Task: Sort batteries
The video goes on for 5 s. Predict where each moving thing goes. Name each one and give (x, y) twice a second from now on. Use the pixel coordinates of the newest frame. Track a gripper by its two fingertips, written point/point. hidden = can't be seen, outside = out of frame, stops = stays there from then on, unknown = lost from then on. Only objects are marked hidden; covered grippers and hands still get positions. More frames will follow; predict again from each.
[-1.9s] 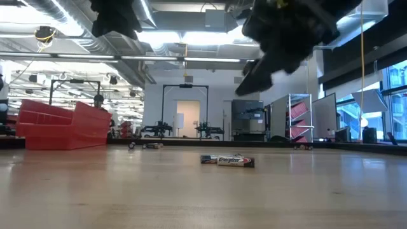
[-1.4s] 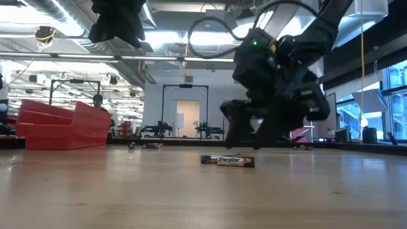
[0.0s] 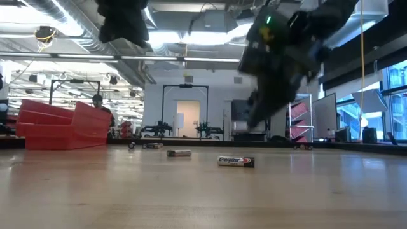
silver and black Energizer battery: (179, 153) (168, 151) (161, 150) (158, 148) (155, 148) stops
slim silver battery: (247, 126) (230, 47) (224, 23) (223, 20) (223, 20) (224, 19) (225, 19) (205, 22) (153, 43) (91, 83) (79, 102)
robot's left gripper: (146, 47)/(149, 42) (205, 20)/(207, 8) (221, 29)/(223, 13) (223, 22)/(224, 14) (223, 21)/(224, 16) (223, 22)/(224, 16) (223, 19)/(224, 17) (217, 30)/(217, 28) (141, 42)/(142, 42) (87, 83)/(87, 83) (78, 105)/(78, 105)
robot's right gripper: (251, 128)/(250, 129) (236, 46)/(236, 48) (231, 22)/(231, 24) (231, 22)/(231, 24) (231, 22)/(231, 24) (231, 22)/(231, 24) (231, 19)/(231, 23) (234, 8)/(234, 24) (246, 4)/(246, 18) stops

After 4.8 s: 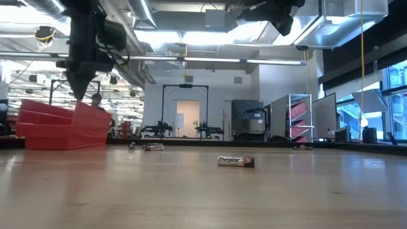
robot's left gripper: (78, 97)/(79, 97) (81, 115)/(82, 116) (85, 121)/(86, 122) (83, 130)/(84, 130) (81, 133)/(82, 134) (87, 120)/(88, 120) (109, 91)/(113, 89) (158, 45)/(159, 38) (192, 55)/(196, 45) (208, 66)/(214, 55) (207, 66)/(215, 55)
robot's right gripper: (246, 6)/(246, 20) (245, 6)/(246, 20) (243, 8)/(245, 22) (243, 8)/(245, 22) (243, 8)/(245, 22) (243, 8)/(246, 22) (245, 11)/(245, 26) (242, 85)/(238, 97) (267, 108)/(275, 108) (305, 126)/(316, 126) (308, 145)/(318, 144)

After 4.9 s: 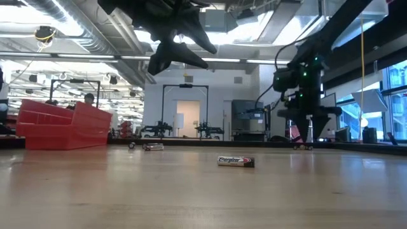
black and copper battery: (296, 148) (296, 148) (270, 148) (244, 149) (218, 150) (169, 152) (95, 154) hidden hidden hidden hidden
silver battery: (303, 147) (303, 147) (280, 147) (256, 148) (233, 148) (195, 149) (146, 150) (85, 152) (15, 152) hidden hidden
black and copper battery: (309, 148) (309, 148) (290, 148) (271, 149) (252, 149) (228, 151) (195, 152) (150, 155) (89, 158) hidden hidden
robot's left gripper: (207, 66)/(215, 55) (207, 66)/(215, 55) (207, 66)/(214, 54) (206, 67)/(213, 54) (201, 72)/(208, 62) (223, 49)/(230, 31) (237, 16)/outside (237, 16)/outside (236, 19)/outside stops
robot's right gripper: (306, 142)/(316, 141) (308, 151)/(318, 150) (315, 152)/(316, 152) (321, 153)/(321, 152) (302, 133)/(302, 133) (259, 60)/(259, 61) (266, 12)/(266, 13) outside outside outside outside

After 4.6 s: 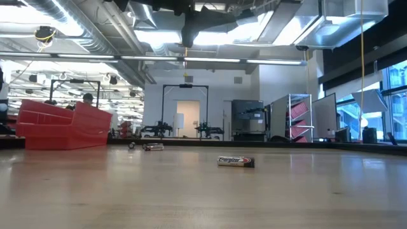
robot's left gripper: (236, 19)/outside (236, 19)/outside (236, 19)/outside (236, 19)/outside (236, 19)/outside (236, 19)/outside (221, 26)/(224, 4) (173, 51)/(176, 34) (134, 60)/(135, 45) stops
robot's right gripper: outside outside outside outside outside outside outside (288, 51)/(284, 71) (242, 130)/(239, 136) (243, 165)/(237, 164) (234, 162)/(233, 160)

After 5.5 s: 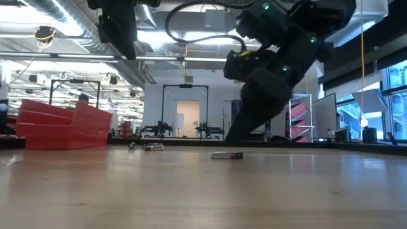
robot's left gripper: (134, 59)/(136, 44) (135, 59)/(138, 44) (137, 60)/(140, 45) (137, 60)/(140, 45) (137, 60)/(140, 45) (137, 60)/(140, 45) (142, 57)/(148, 41) (161, 28)/(167, 8) outside outside outside
robot's right gripper: (228, 142)/(229, 143) (228, 147)/(230, 149) (230, 155)/(232, 155) (231, 143)/(232, 144) (224, 163)/(226, 162) (231, 175)/(232, 175) (223, 154)/(223, 154) (214, 69)/(215, 70) outside outside outside

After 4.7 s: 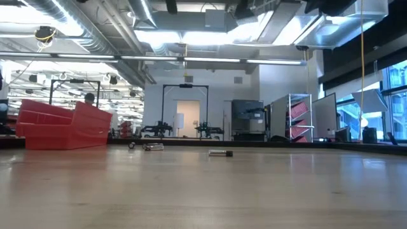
robot's left gripper: outside outside outside outside outside outside (117, 27)/(117, 27) (87, 88)/(87, 88) (84, 118)/(84, 118) (75, 134)/(73, 135) (75, 135)/(71, 137)
robot's right gripper: outside outside outside outside outside outside/(206, 18) outside/(206, 16) outside/(207, 11) outside/(213, 4) outside/(212, 11) outside/(212, 12)

